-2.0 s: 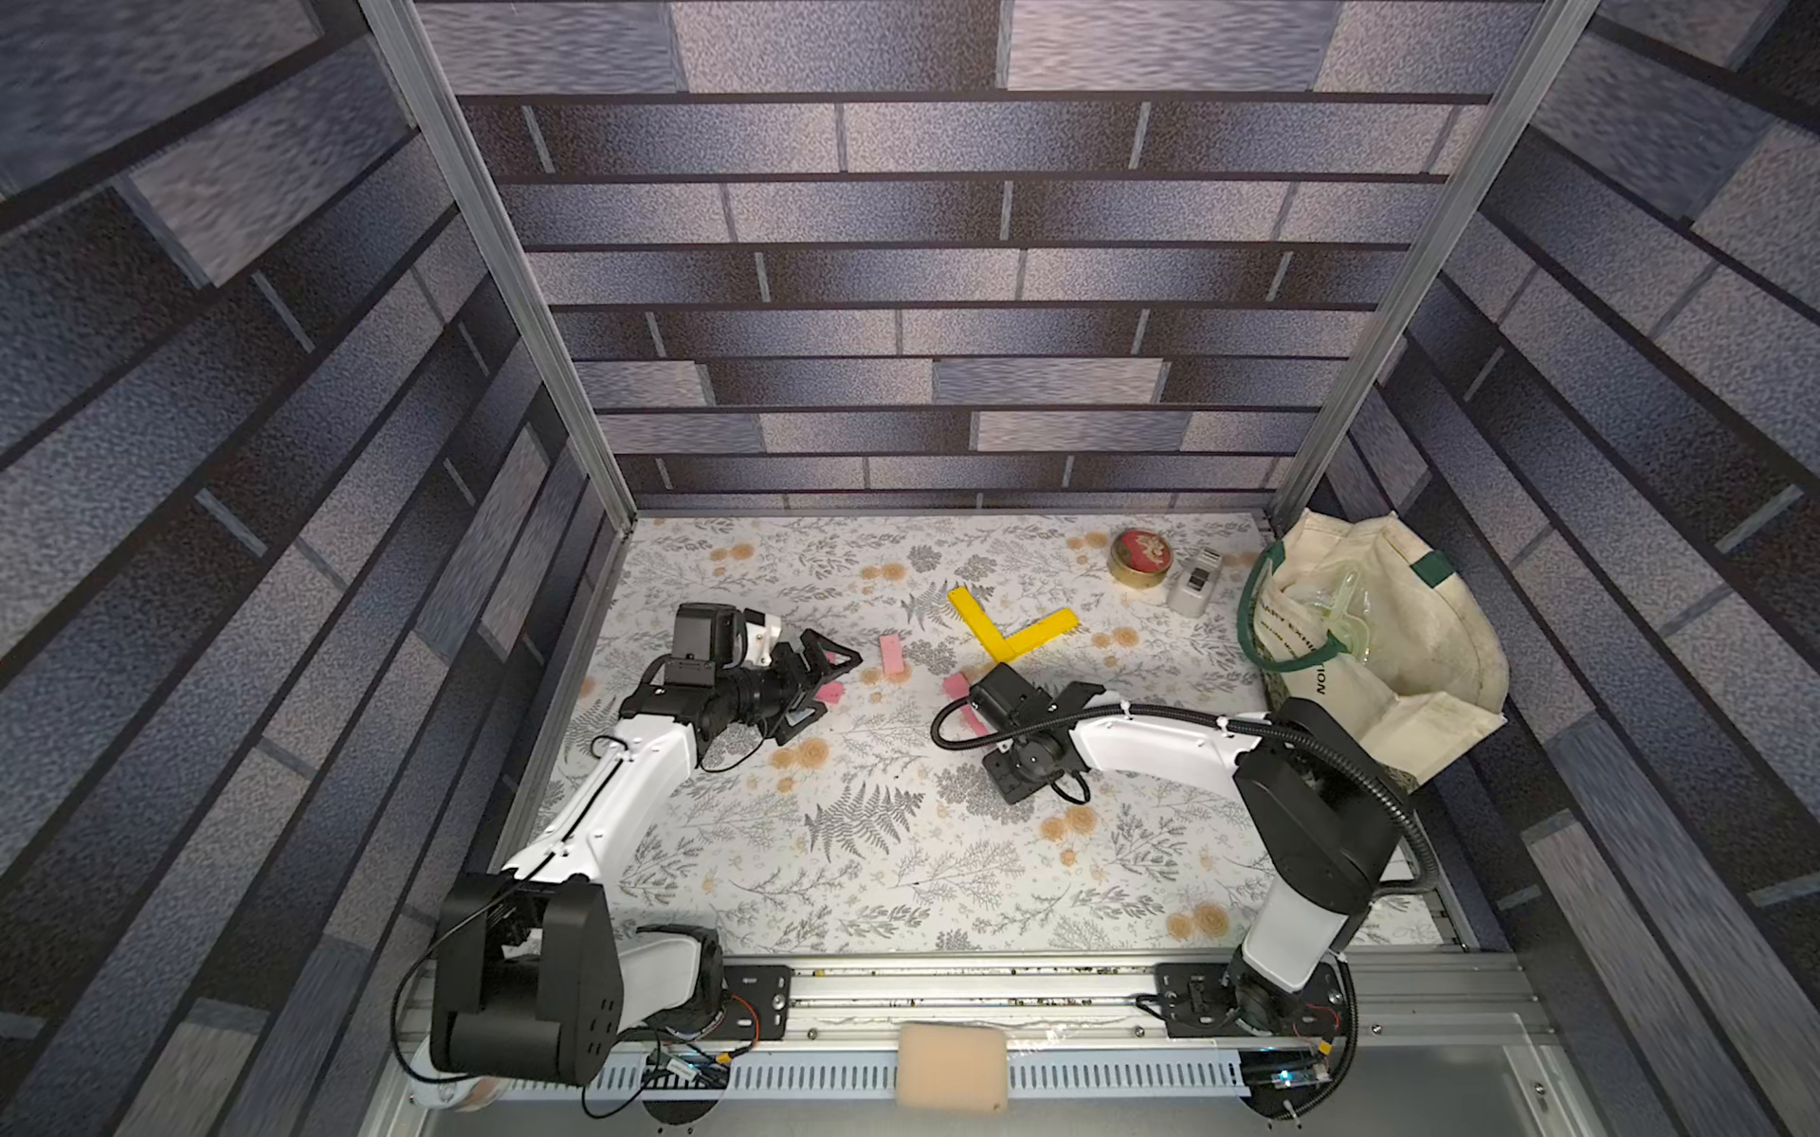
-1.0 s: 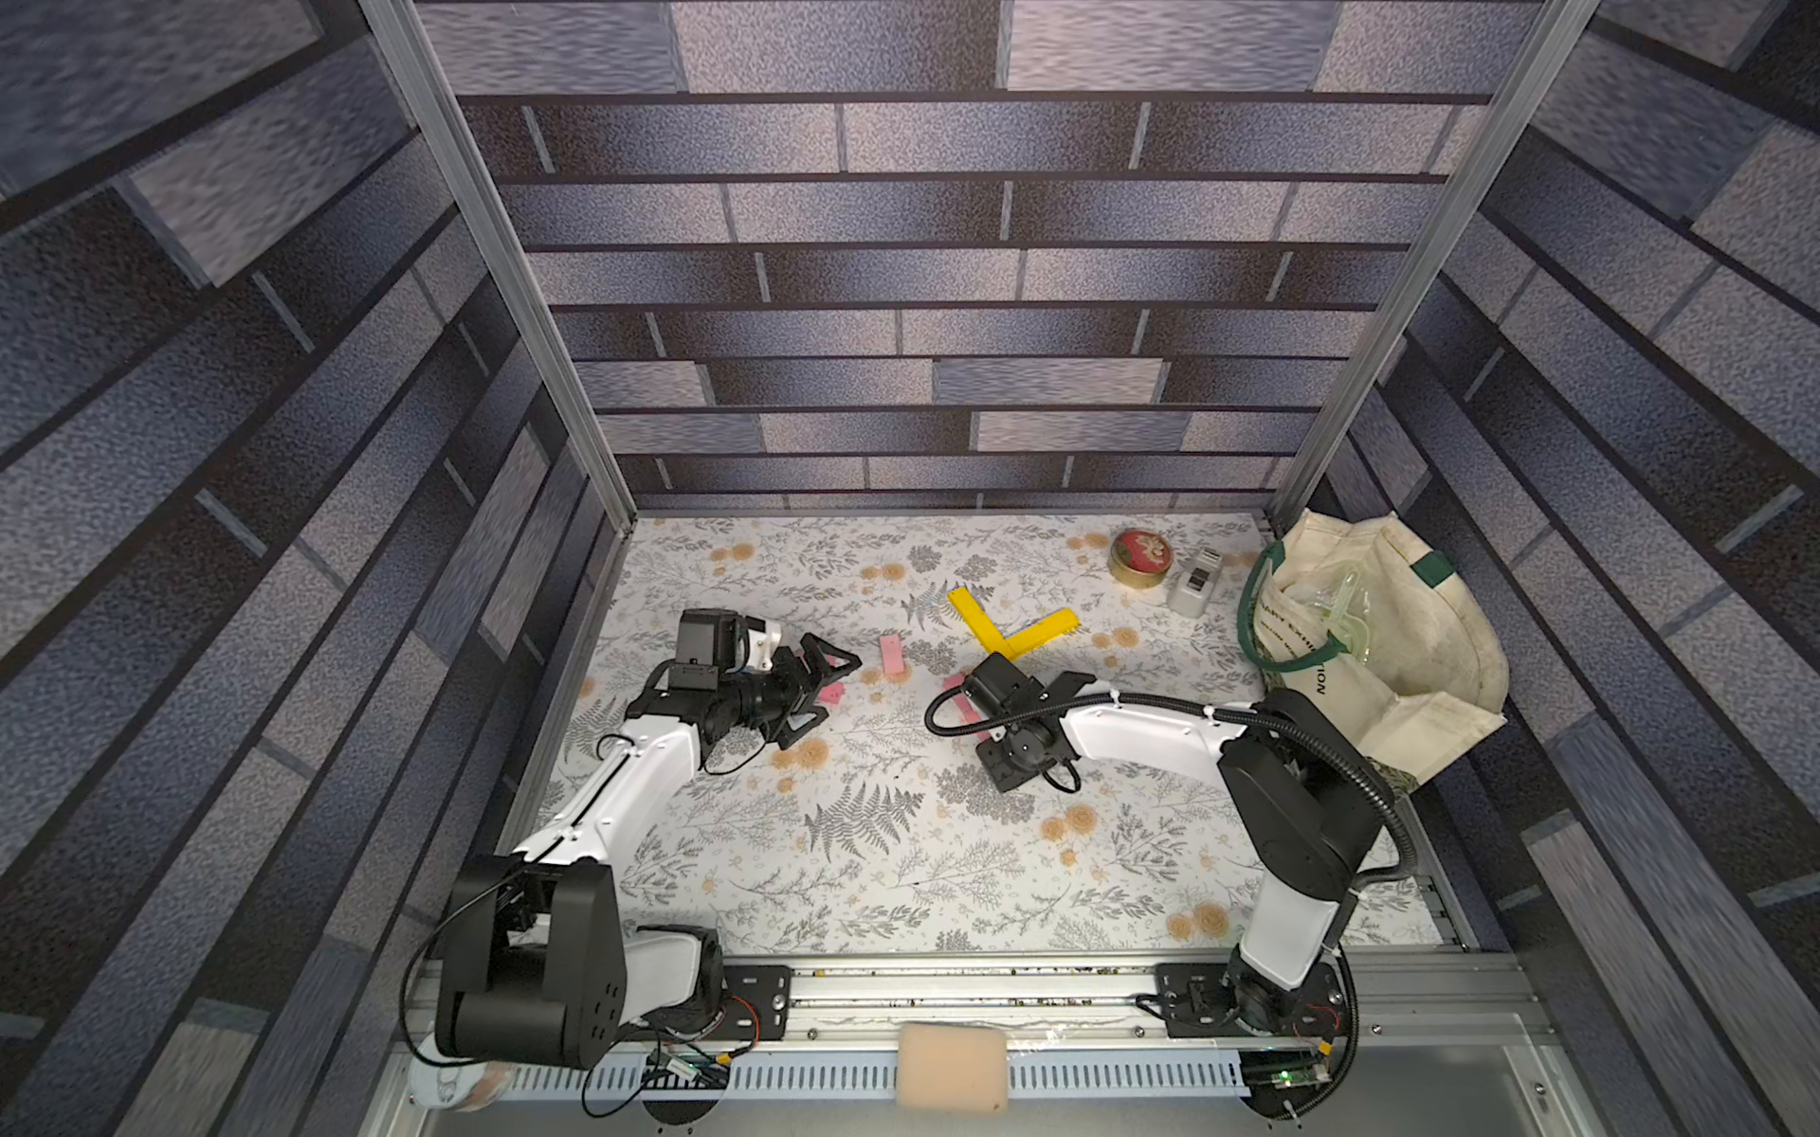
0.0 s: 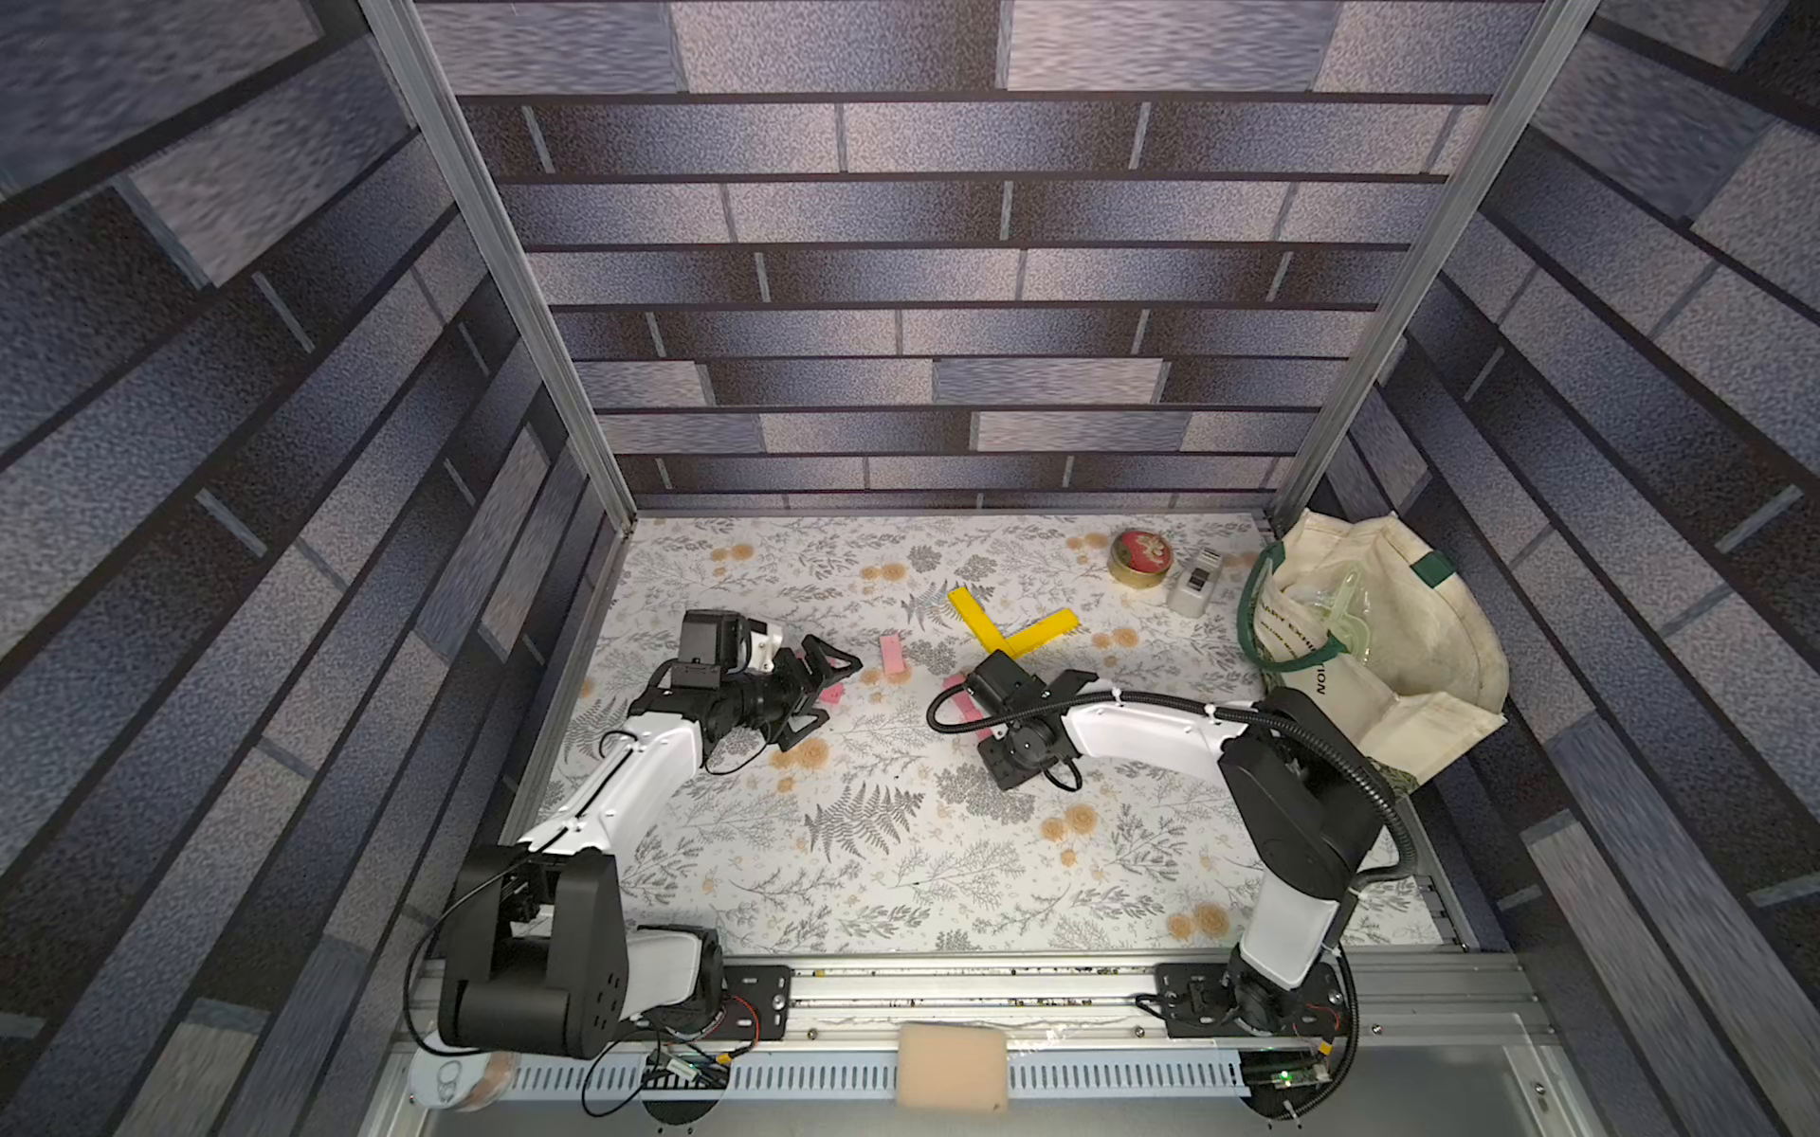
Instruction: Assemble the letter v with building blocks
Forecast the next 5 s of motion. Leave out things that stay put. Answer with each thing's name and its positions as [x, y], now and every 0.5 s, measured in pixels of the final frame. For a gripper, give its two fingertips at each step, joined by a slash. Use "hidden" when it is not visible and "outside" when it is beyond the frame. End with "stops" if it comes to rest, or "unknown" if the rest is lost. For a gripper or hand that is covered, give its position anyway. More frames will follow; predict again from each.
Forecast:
robot's left gripper: [828, 713]/[859, 664] [828, 714]/[859, 665] [828, 715]/[859, 666] [828, 715]/[859, 666] [828, 716]/[859, 666] [828, 716]/[859, 667] [828, 716]/[859, 667] [828, 716]/[859, 667] [811, 706]/[850, 656] [795, 691]/[854, 658] [798, 696]/[854, 673]
robot's right gripper: [1001, 768]/[1018, 759] [1001, 768]/[1018, 759] [1000, 767]/[1016, 758] [1000, 766]/[1016, 757] [998, 765]/[1016, 756] [996, 764]/[1018, 753] [996, 762]/[1018, 751] [996, 763]/[1020, 750] [977, 746]/[1034, 715] [1000, 636]/[1065, 618] [1004, 668]/[1067, 651]

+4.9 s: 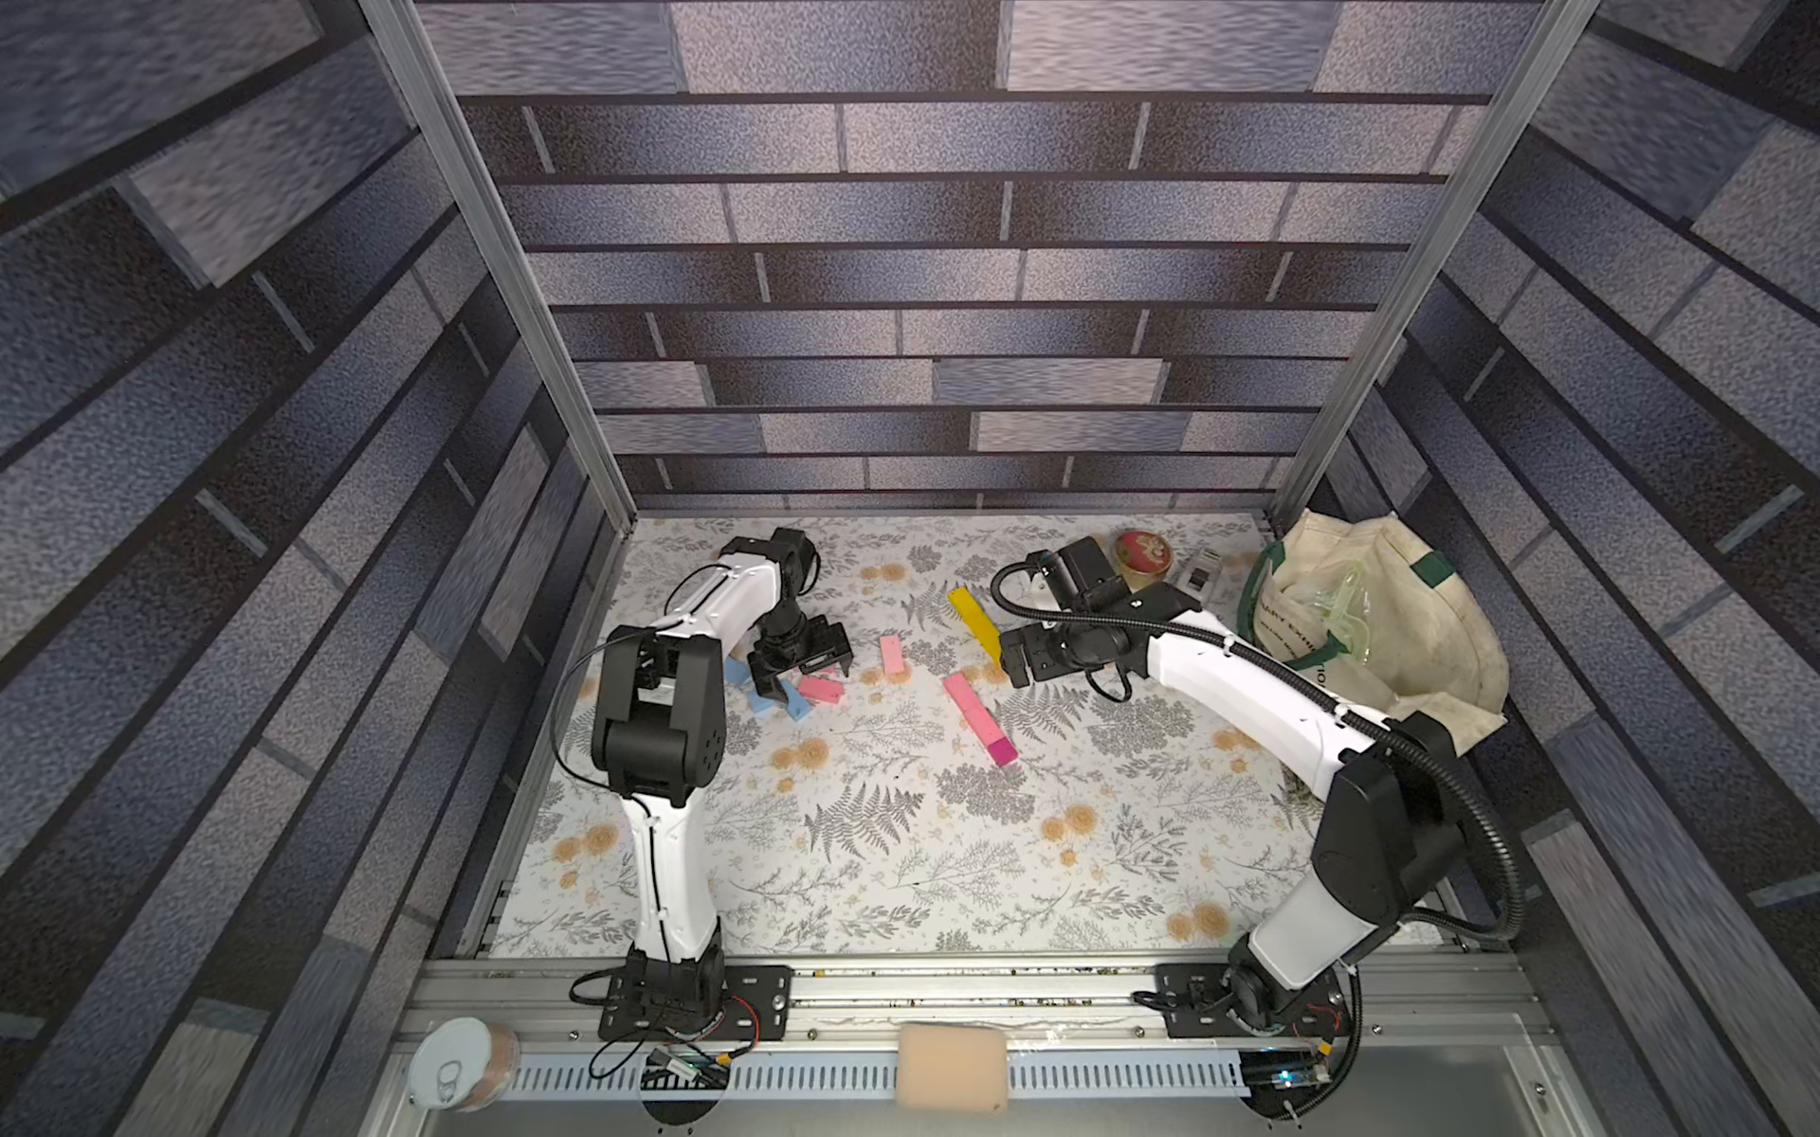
pink rectangular block: [822, 691] [822, 691] [822, 691] [822, 691] [822, 691] [822, 686] [819, 694] [882, 736] [896, 767] stops
robot's left gripper: [791, 698]/[847, 675] [809, 709]/[863, 687] [783, 708]/[834, 681] [768, 702]/[824, 676] [804, 715]/[855, 683] [811, 695]/[846, 677] [813, 696]/[832, 692] [875, 731]/[895, 729] [879, 764]/[913, 762] [766, 663]/[810, 621] [757, 754]/[779, 694]
robot's right gripper: [1003, 663]/[1066, 646] [1006, 668]/[1068, 651] [1009, 683]/[1071, 666] [999, 671]/[1059, 652] [986, 648]/[1046, 629] [990, 651]/[1050, 632] [991, 651]/[1051, 631] [1024, 663]/[1091, 652] [1053, 690]/[1125, 686] [998, 670]/[1067, 671] [879, 745]/[928, 740]

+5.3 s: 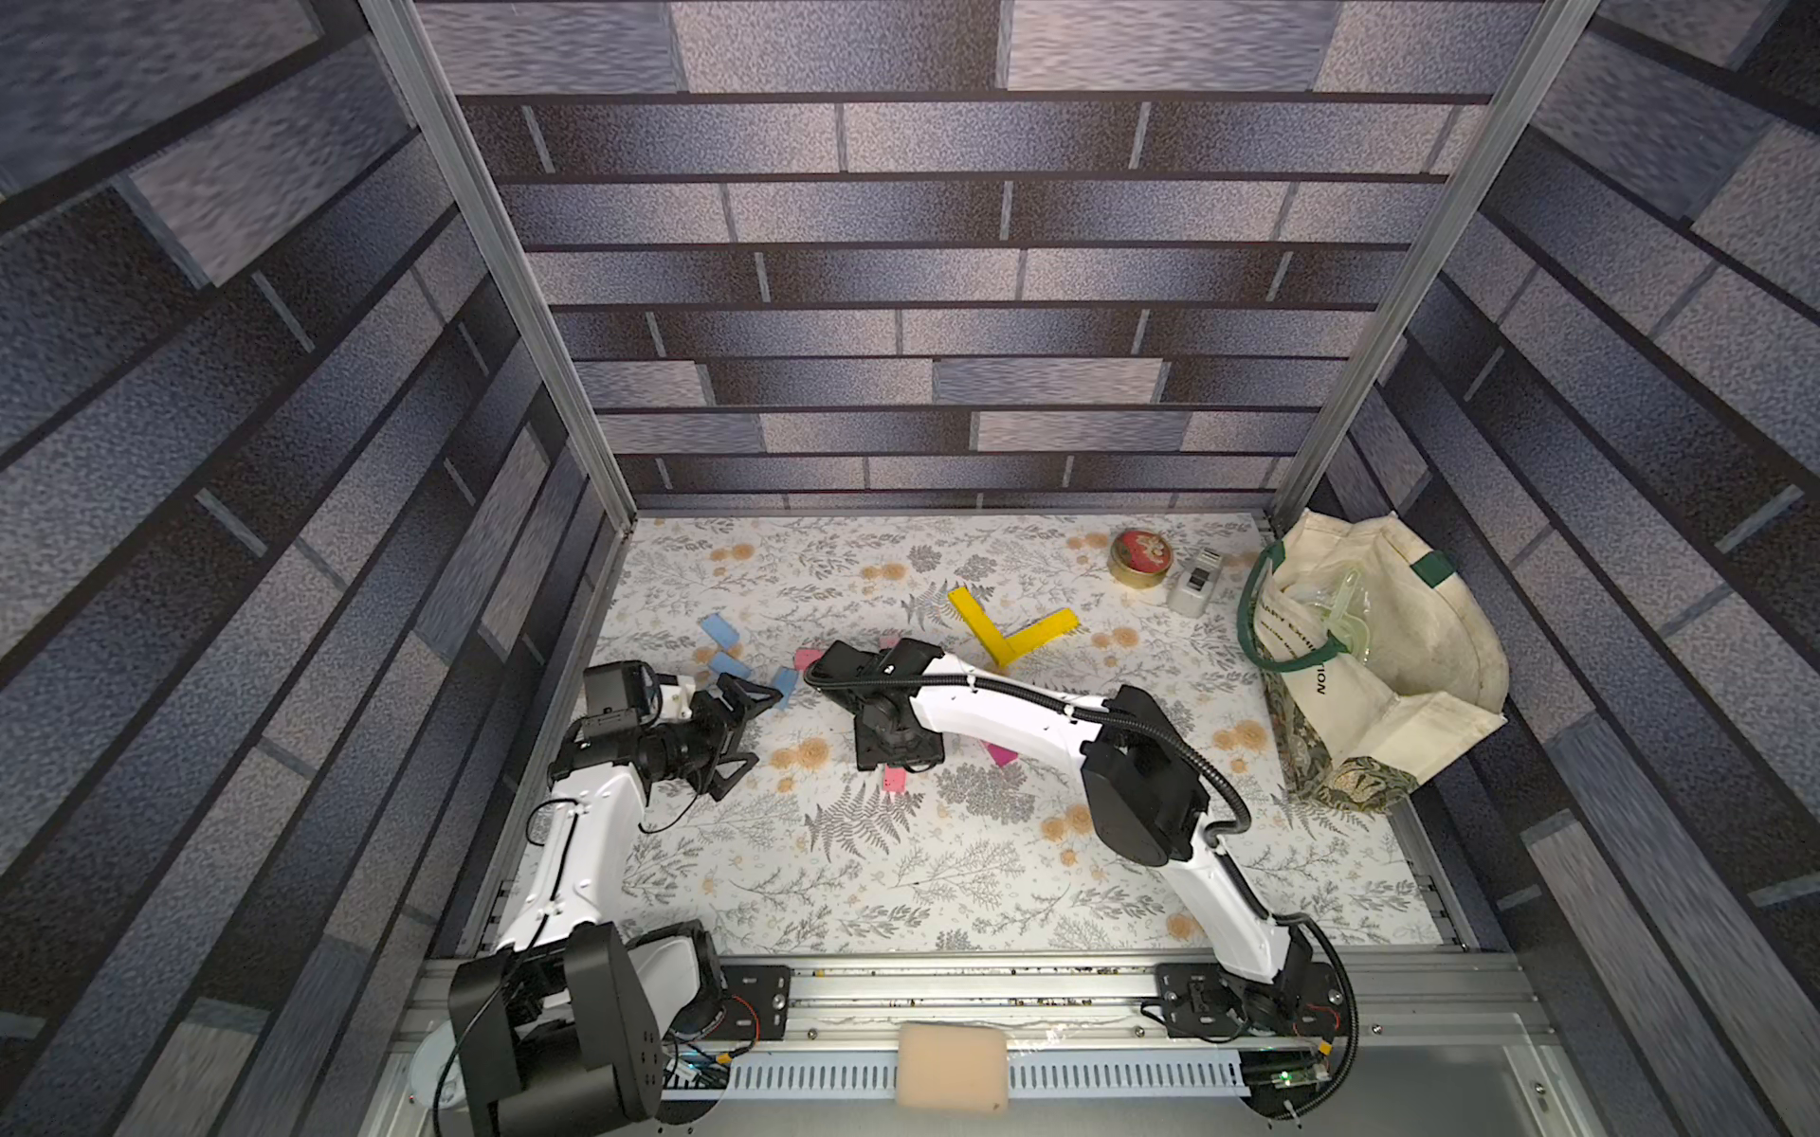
pink rectangular block: [896, 767] [892, 772] [937, 744] [1003, 711] [1067, 715] stops
robot's left gripper: [757, 756]/[780, 696] [738, 754]/[752, 691] [742, 753]/[756, 690] [812, 738]/[847, 686] [859, 708]/[910, 669] [854, 725]/[906, 689] [877, 733]/[932, 702] [880, 719]/[934, 687] stops
robot's right gripper: [878, 756]/[923, 752] [877, 777]/[914, 775] [889, 773]/[905, 772] [1007, 695]/[1027, 700] [1056, 712]/[1072, 721] [1041, 716]/[1060, 730] [1034, 711]/[1074, 733] [1041, 713]/[1068, 727] [1043, 712]/[1066, 726] [1050, 711]/[1070, 723] [1059, 713]/[1073, 725]

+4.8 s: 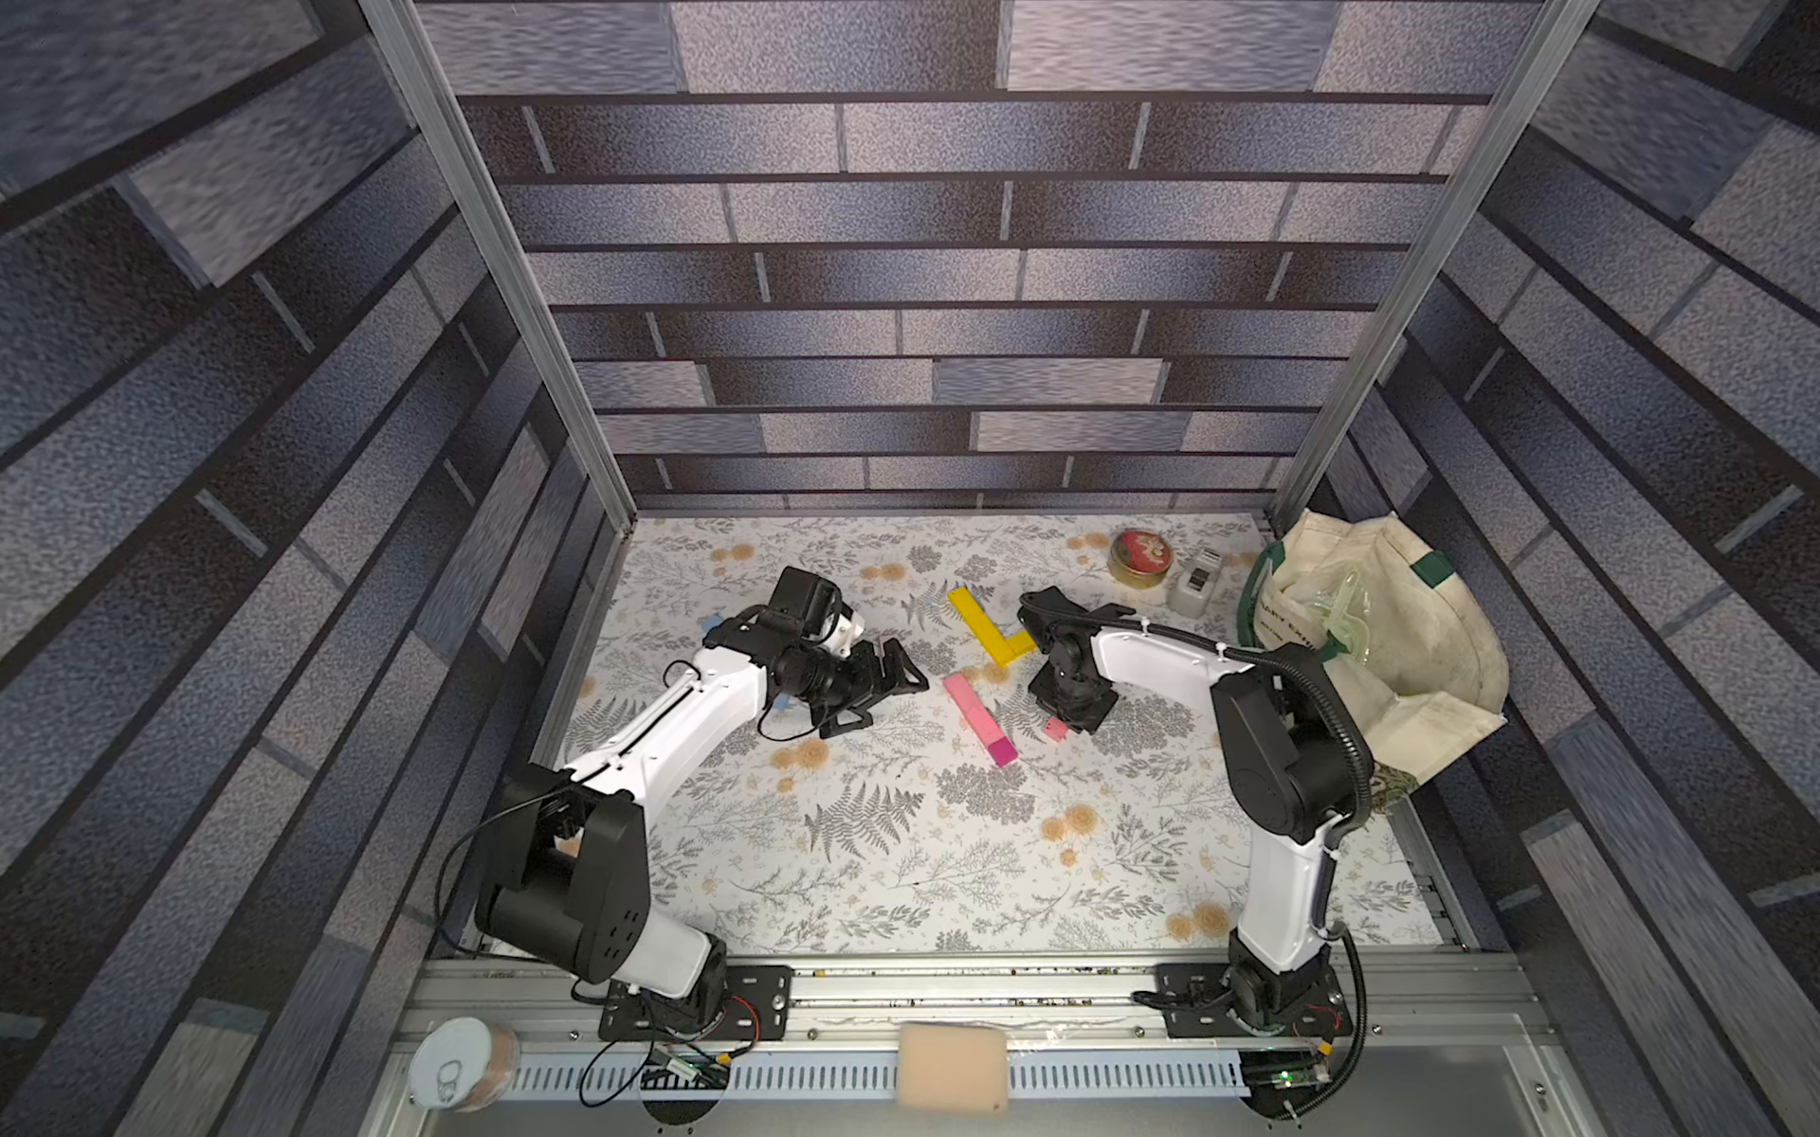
pink rectangular block: [1064, 722] [1064, 728] [1044, 736] [1038, 736] stops
robot's right gripper: [1059, 711]/[1074, 722] [1055, 719]/[1068, 732] [1041, 728]/[1055, 741] [1035, 727]/[1048, 740] [1031, 726]/[1043, 740] stops

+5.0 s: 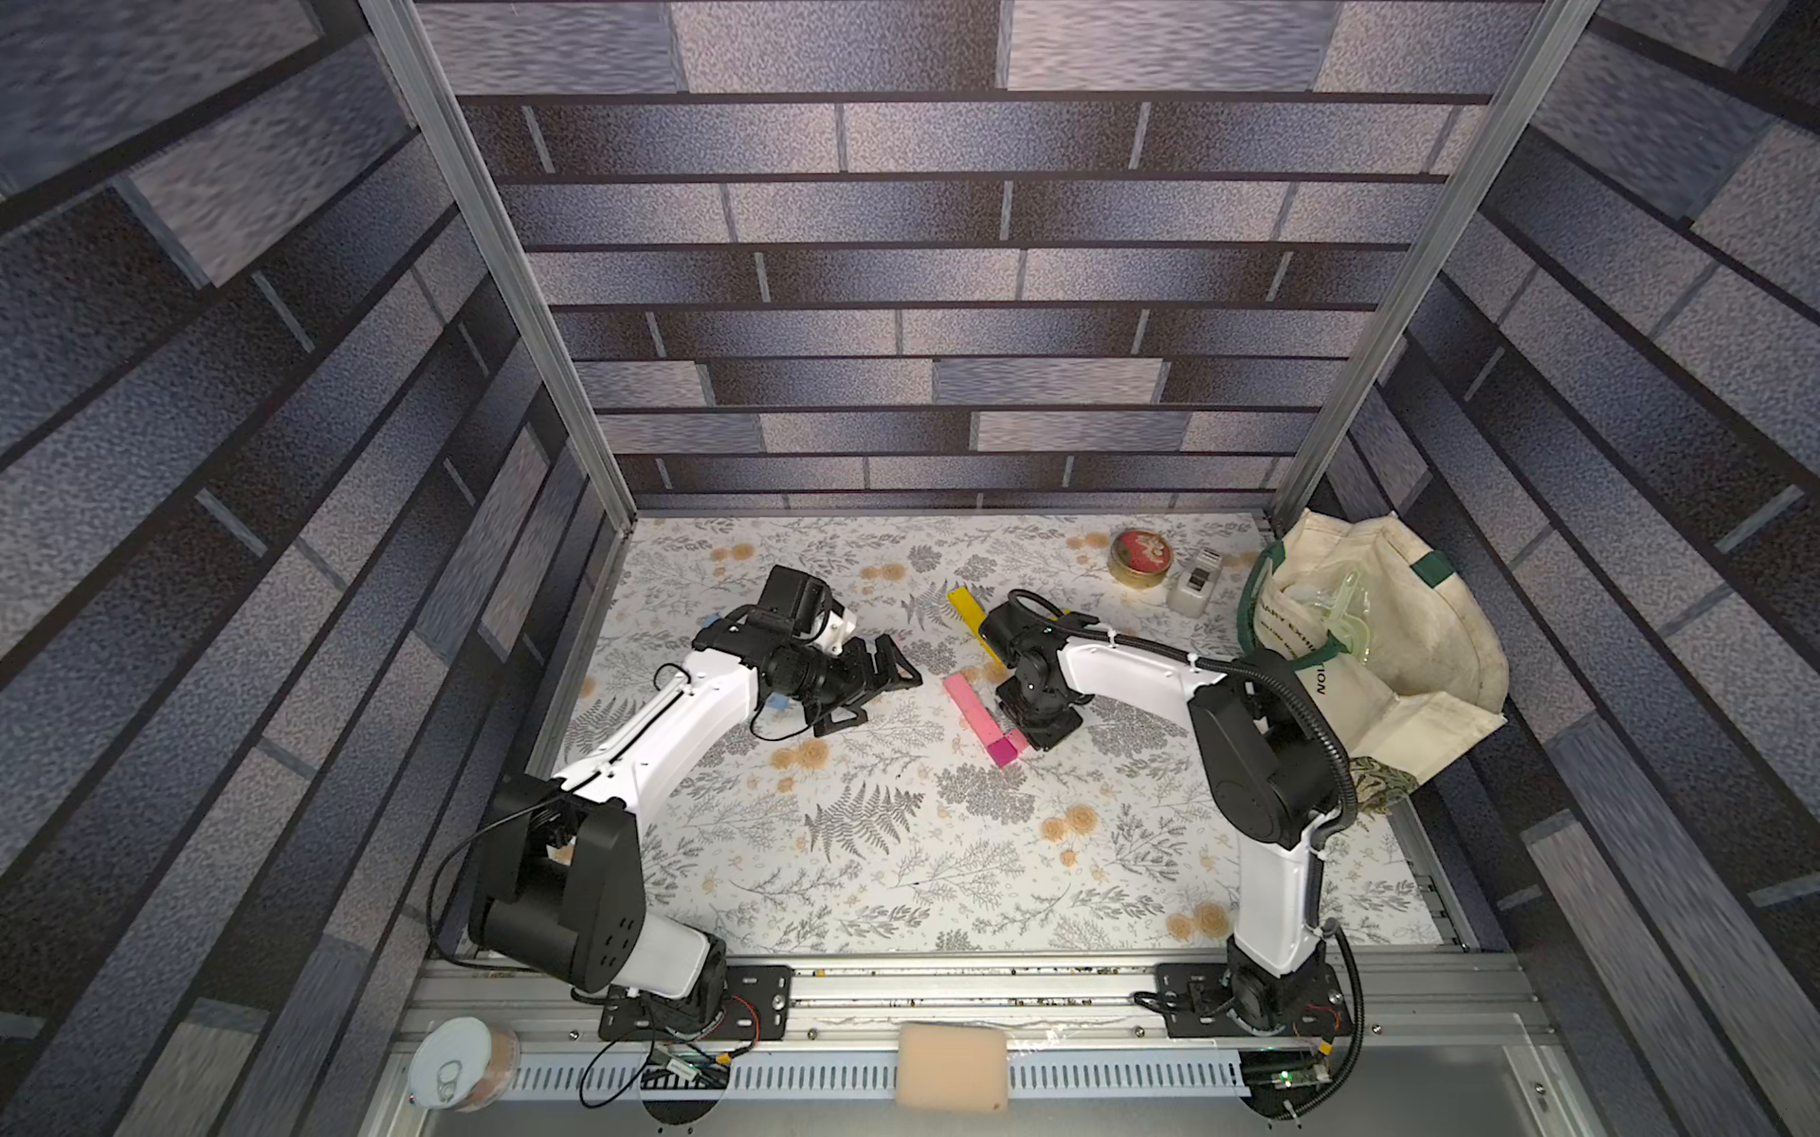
pink rectangular block: hidden hidden hidden hidden hidden [816, 659] [817, 658] [819, 652] [840, 670] [913, 691] [1064, 776]
robot's left gripper: [868, 715]/[919, 680] [868, 715]/[919, 680] [868, 715]/[919, 680] [867, 715]/[919, 680] [829, 671]/[889, 639] [794, 658]/[850, 629] [816, 667]/[864, 633] [810, 663]/[844, 639] [826, 663]/[844, 658] [906, 684]/[928, 687] [1059, 759]/[1078, 770]
robot's right gripper: [1020, 727]/[1035, 745] [1020, 728]/[1036, 747] [1021, 729]/[1036, 747] [1018, 726]/[1042, 754] [1028, 673]/[1085, 717] [1044, 643]/[1112, 665] [1053, 650]/[1124, 663] [1070, 643]/[1141, 657] [1083, 641]/[1155, 658] [1141, 635]/[1211, 665] [1223, 680]/[1283, 735]

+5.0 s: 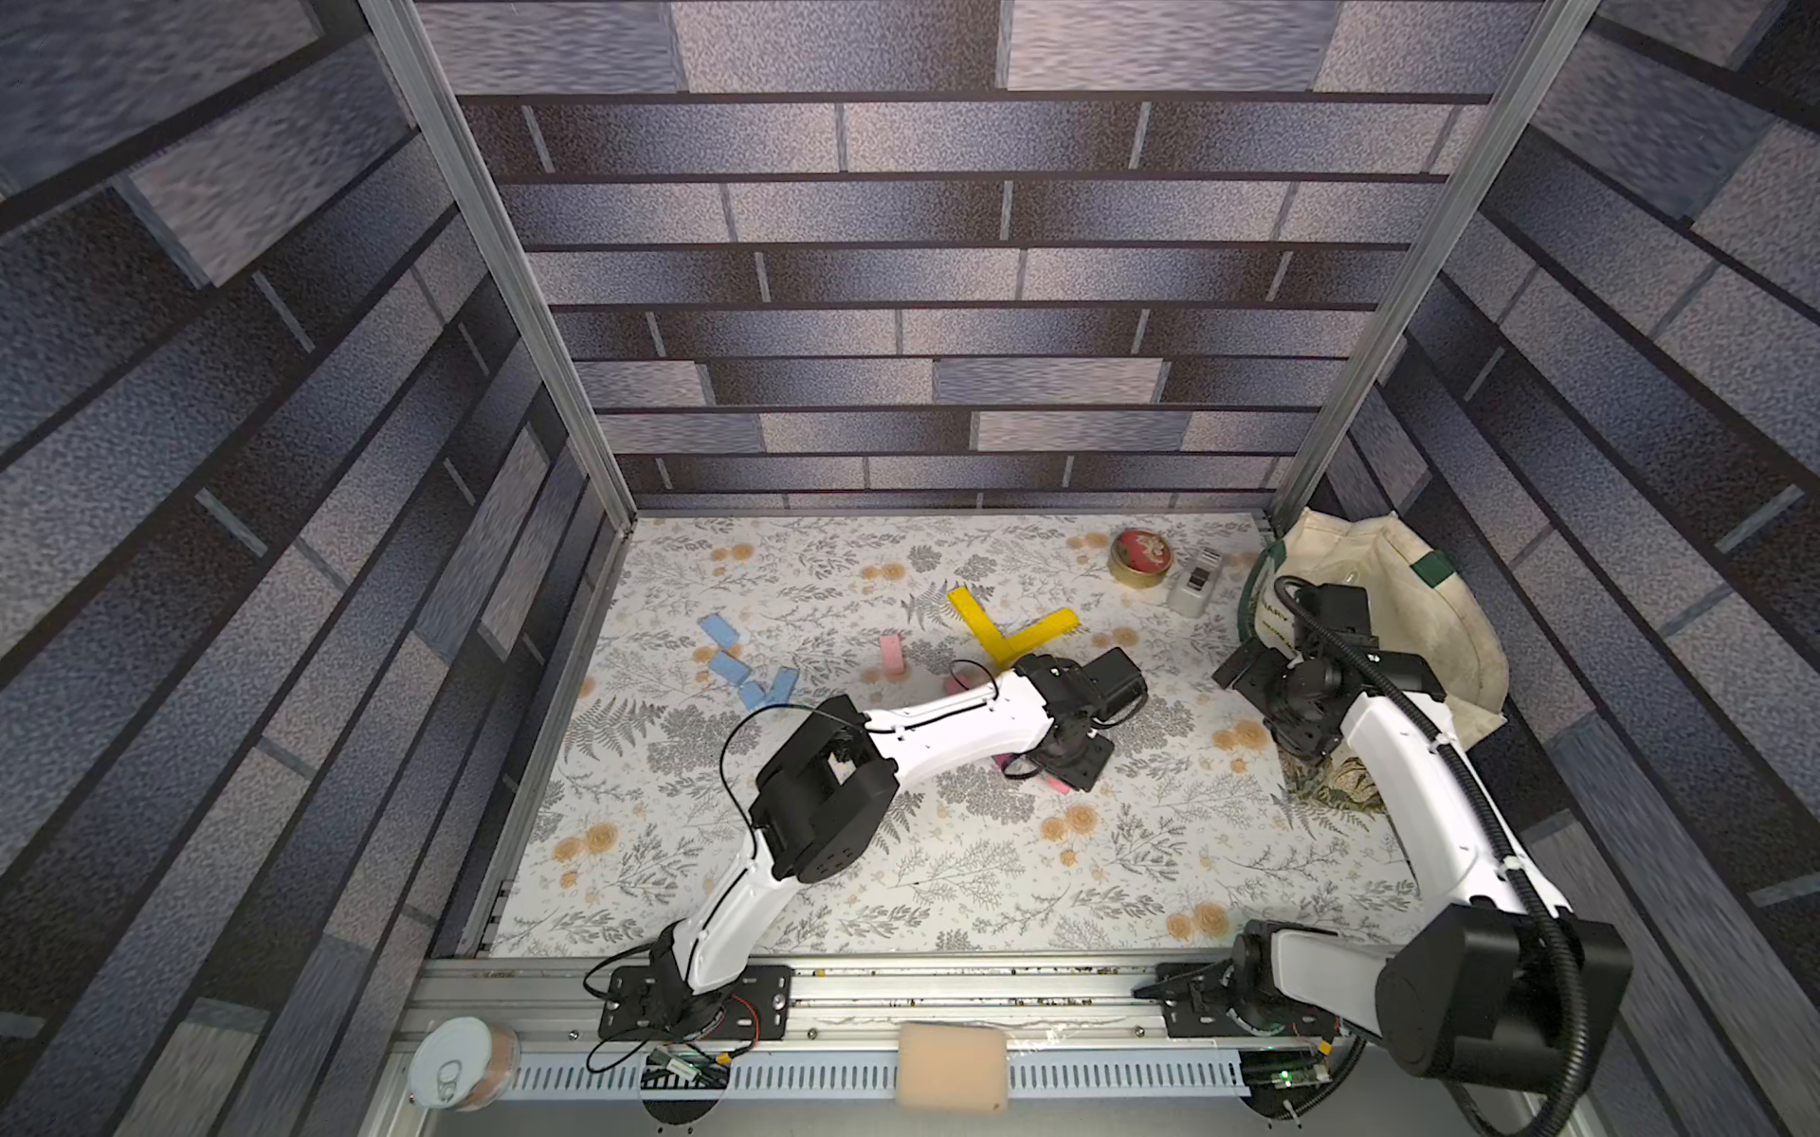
pink rectangular block: [1064, 776] [1092, 767] [1092, 766] [1092, 765] [1093, 759] [1098, 731] [1102, 702] [1093, 700] [1080, 701] [1068, 703] [1064, 705]
robot's left gripper: [1059, 759]/[1078, 770] [1081, 751]/[1111, 770] [1008, 572]/[1080, 586] [838, 665]/[884, 628] [860, 660]/[898, 621] [896, 687]/[936, 647] stops
robot's right gripper: [1223, 680]/[1283, 735] [1228, 691]/[1285, 749] [1182, 706]/[1234, 757] [1096, 742]/[1142, 779] [1082, 756]/[1116, 781] [1089, 731]/[1105, 744] [1100, 691]/[1113, 704] [1092, 696]/[1106, 710] [1076, 697]/[1091, 711] [1063, 696]/[1078, 710] [1056, 697]/[1071, 711]

